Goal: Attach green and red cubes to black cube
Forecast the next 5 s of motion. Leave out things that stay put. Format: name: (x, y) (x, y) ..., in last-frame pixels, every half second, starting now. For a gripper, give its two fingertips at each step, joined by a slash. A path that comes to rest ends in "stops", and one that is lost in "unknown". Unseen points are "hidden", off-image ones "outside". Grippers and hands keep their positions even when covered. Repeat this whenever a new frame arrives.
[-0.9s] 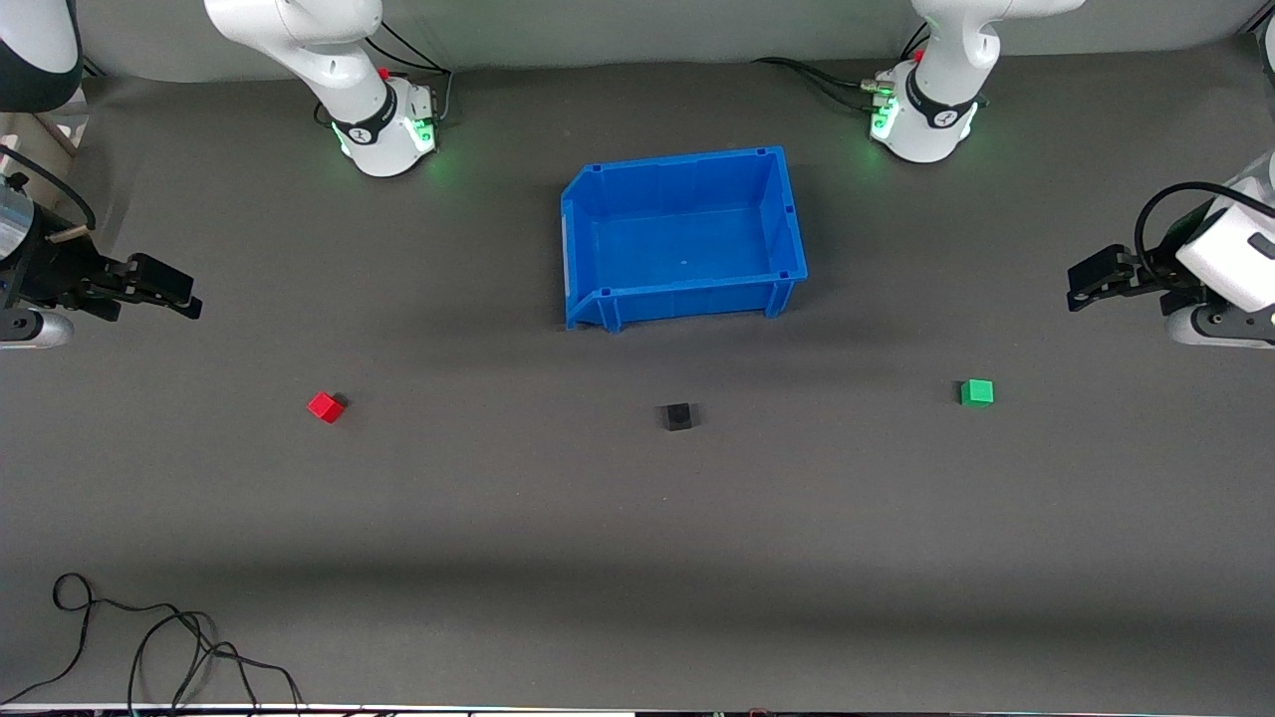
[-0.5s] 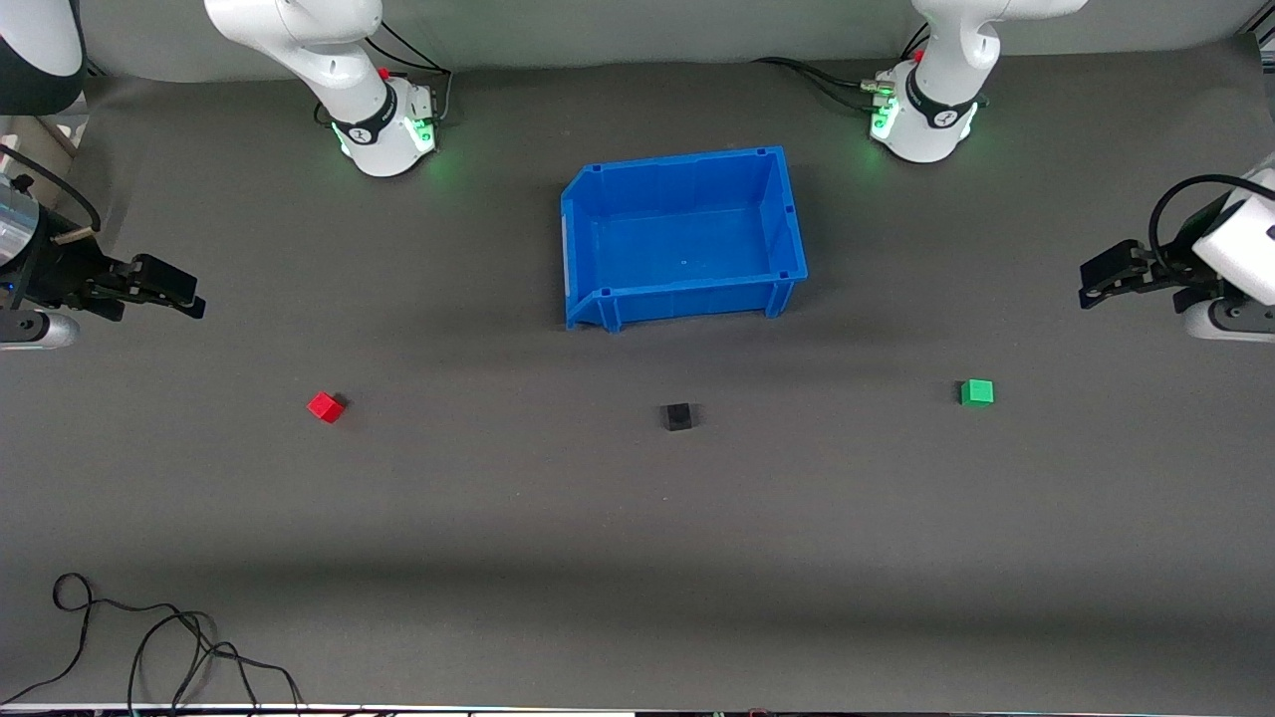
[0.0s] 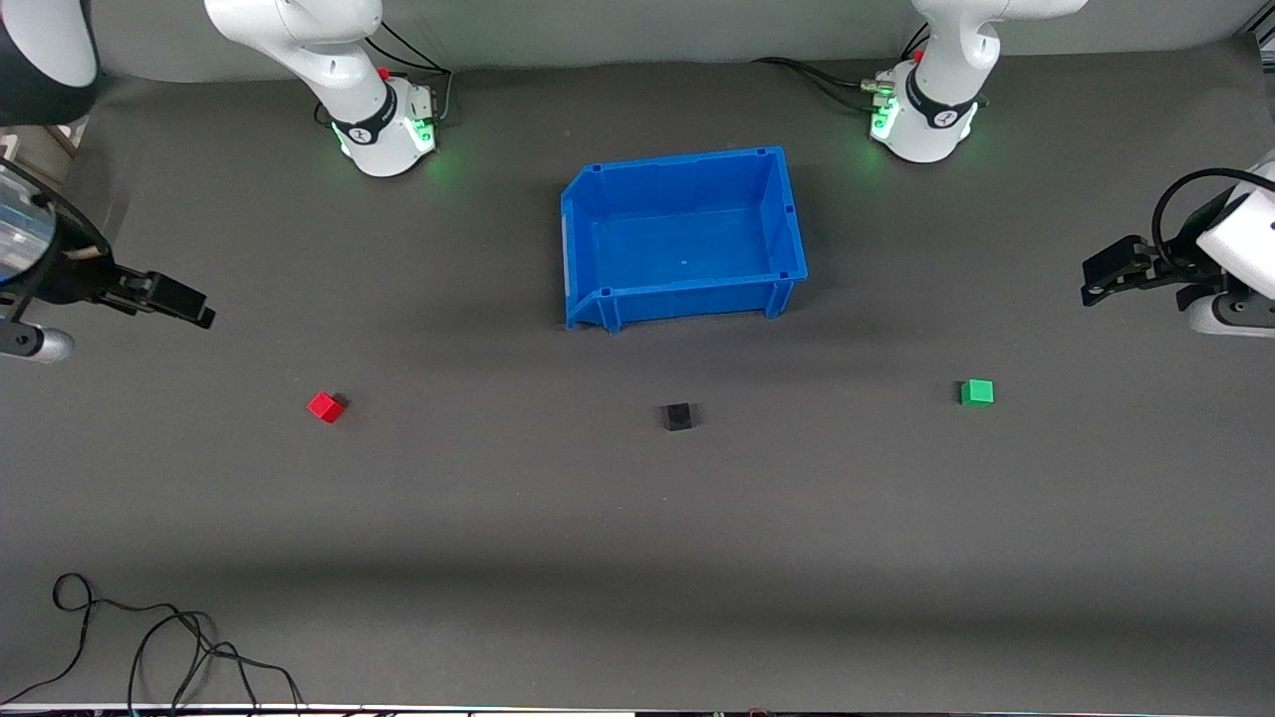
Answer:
red cube: (325, 406) (325, 406) (325, 406) (325, 406) (325, 406) (325, 406) (327, 406) (329, 406) (386, 411) (449, 416) (569, 436)
robot's left gripper: (1088, 298)/(1176, 303) (1088, 303)/(1173, 302) (1105, 319)/(1160, 274) (1100, 338)/(1128, 280) (1085, 344)/(1110, 286) (1055, 362)/(1072, 306) (1030, 379)/(1036, 325) (1002, 398)/(1002, 345) (991, 415)/(986, 365) (983, 407)/(979, 376) (984, 415)/(982, 394)
robot's right gripper: (146, 309)/(212, 323) (216, 334)/(264, 365) (245, 334)/(278, 379) (290, 357)/(303, 410) (304, 370)/(326, 409) (307, 381)/(333, 416) (309, 389)/(333, 419) (316, 396)/(329, 412) (354, 400)/(363, 419) (449, 405)/(452, 428) (583, 426)/(581, 450)

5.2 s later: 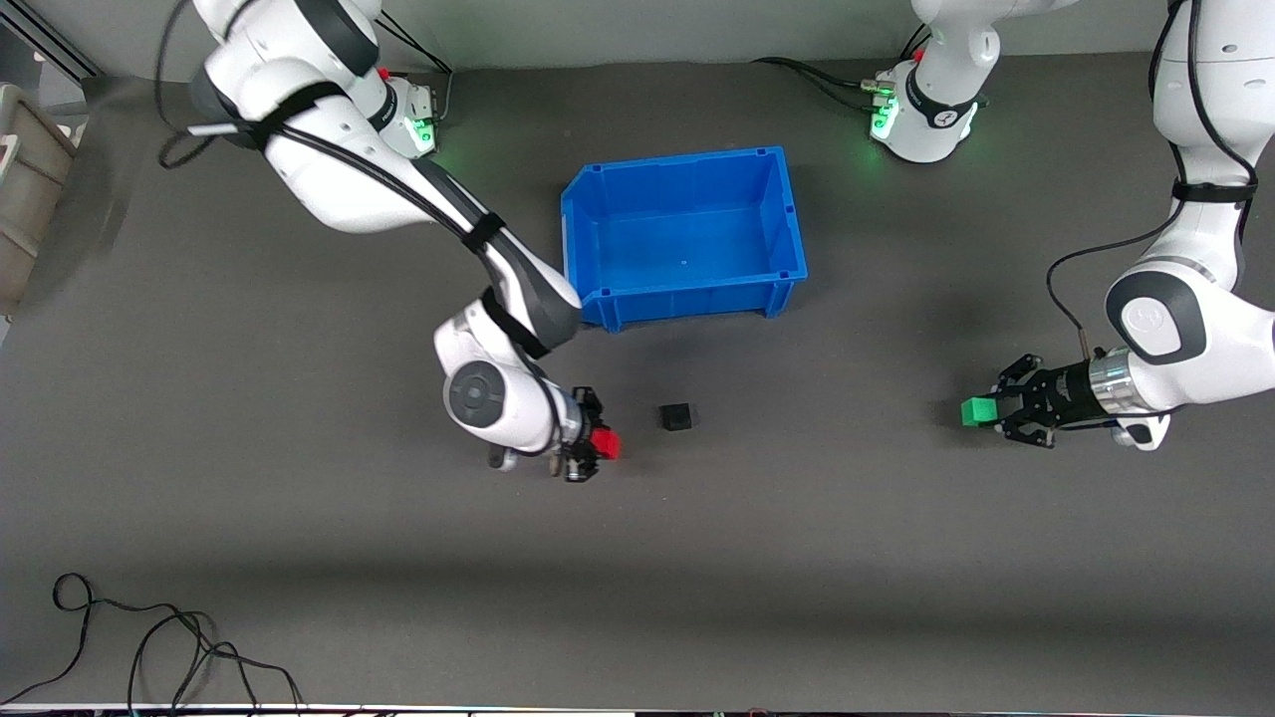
red cube: (606, 442) (647, 428) stops
green cube: (978, 410) (872, 423) (782, 416) (748, 408) (722, 414) (704, 423) stops
robot's left gripper: (982, 424)/(980, 403) (865, 442)/(863, 421) (788, 430)/(786, 410) (745, 416)/(743, 396) (726, 429)/(723, 409) (706, 437)/(704, 417) (699, 432)/(696, 410) (722, 457)/(715, 406) (857, 449)/(867, 393) (1026, 382)/(1064, 337) (1080, 327)/(1149, 312)
robot's right gripper: (604, 432)/(603, 455) (649, 417)/(649, 440) (652, 411)/(653, 433) (654, 410)/(655, 432) (654, 410)/(655, 432) (653, 404)/(654, 436) (650, 395)/(652, 446) (636, 409)/(637, 465) (489, 395)/(507, 449) (323, 353)/(369, 390) (200, 323)/(263, 345)

